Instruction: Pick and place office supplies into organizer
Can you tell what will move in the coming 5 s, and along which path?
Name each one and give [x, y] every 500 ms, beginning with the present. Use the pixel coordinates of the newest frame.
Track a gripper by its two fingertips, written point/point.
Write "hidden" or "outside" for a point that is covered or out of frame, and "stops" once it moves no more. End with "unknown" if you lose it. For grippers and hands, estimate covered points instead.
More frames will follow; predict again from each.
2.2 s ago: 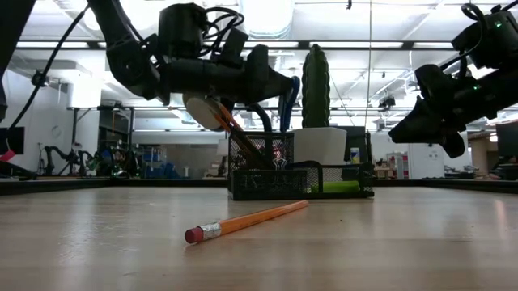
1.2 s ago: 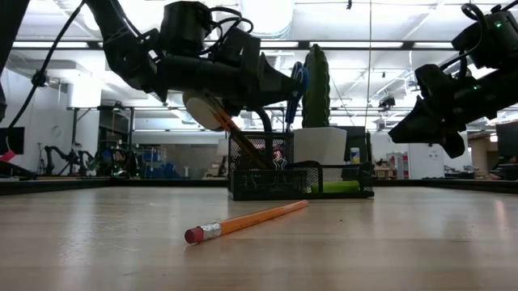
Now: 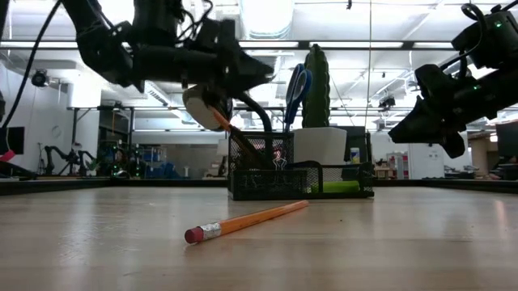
blue-handled scissors: [294, 104] [294, 104] [294, 104] [294, 104] [305, 114] [364, 163] [430, 186] [436, 189] stops
robot's left gripper: [265, 76]/[270, 68] [272, 30]/[272, 22] [289, 19]/[285, 10] [299, 44]/[292, 40] [292, 70]/[282, 69] [291, 65]/[284, 67] [275, 47]/[274, 40] [239, 29]/[241, 15] [215, 44]/[218, 27] stops
robot's right gripper: [388, 137]/[390, 140] [388, 137]/[390, 140] [388, 137]/[390, 140] [388, 138]/[390, 141] [389, 140]/[391, 143] [390, 143]/[392, 146] [388, 139]/[390, 142] [394, 107]/[401, 113] [391, 97]/[401, 103] [434, 125]/[433, 128] [463, 157]/[457, 158]

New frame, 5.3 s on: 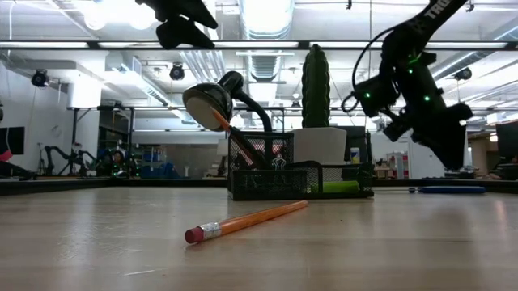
blue-handled scissors: [437, 190] [437, 190] [438, 190] [438, 190] [439, 190] [420, 165] [388, 123] [353, 91] [316, 61] [305, 63] [279, 29]
robot's left gripper: [212, 44]/[215, 26] [212, 43]/[215, 26] [212, 40]/[214, 22] [210, 42]/[212, 23] [208, 37]/[210, 17] [208, 36]/[210, 17] [208, 37]/[210, 17] [207, 33]/[209, 14] [192, 4]/outside outside [192, 4]/outside
robot's right gripper: [458, 171]/[452, 171] [469, 183]/[461, 182] [467, 192]/[459, 189] [475, 198]/[468, 196] [473, 198]/[470, 198] [463, 187]/[461, 187] [418, 143]/[417, 144] [351, 78]/[351, 80] [325, 72]/[324, 71] [321, 79]/[319, 76] [284, 48]/[286, 50]

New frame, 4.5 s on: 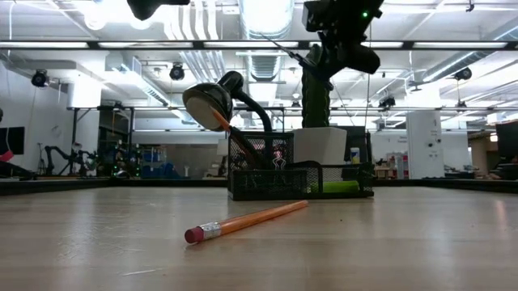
blue-handled scissors: [305, 63] [279, 29] [262, 2] [263, 5] [263, 5] [264, 3] [265, 0] stops
robot's left gripper: outside [192, 4]/outside outside outside outside outside outside outside outside outside outside
robot's right gripper: [321, 79]/[319, 76] [284, 48]/[286, 50] [259, 0]/[262, 5] [268, 10]/[271, 12] [268, 8]/[271, 10] outside/[272, 0] outside outside/[272, 2] outside stops

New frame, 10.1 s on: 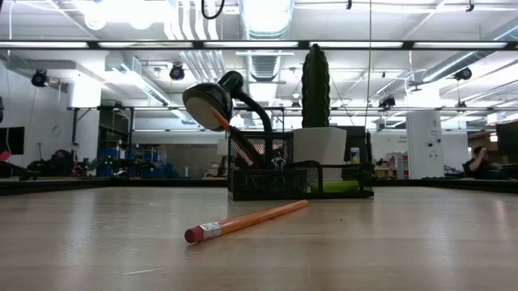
blue-handled scissors: hidden hidden hidden hidden [279, 2] [276, 29] [272, 73] [268, 106] [267, 120] [266, 129] [250, 129]
robot's right gripper: outside outside outside outside outside outside [257, 56]/[258, 56] [255, 95]/[257, 95] [254, 108]/[256, 108] [251, 110]/[259, 111] [239, 74]/[249, 78]

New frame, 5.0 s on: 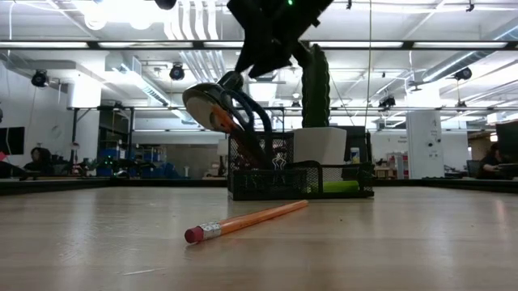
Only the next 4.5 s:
orange pencil with eraser: [248, 221] [248, 221] [248, 221] [248, 221] [248, 221] [248, 221] [248, 221] [251, 221] [250, 216] [240, 138]
robot's left gripper: outside outside outside outside outside [170, 3]/outside stops
robot's right gripper: [239, 74]/[249, 78] [232, 8]/[239, 20] outside outside/[235, 13] [277, 118]/[251, 122] [281, 188]/[255, 185] [288, 219]/[260, 214] [290, 226]/[274, 223] [283, 225]/[282, 225] [265, 154]/[265, 154]

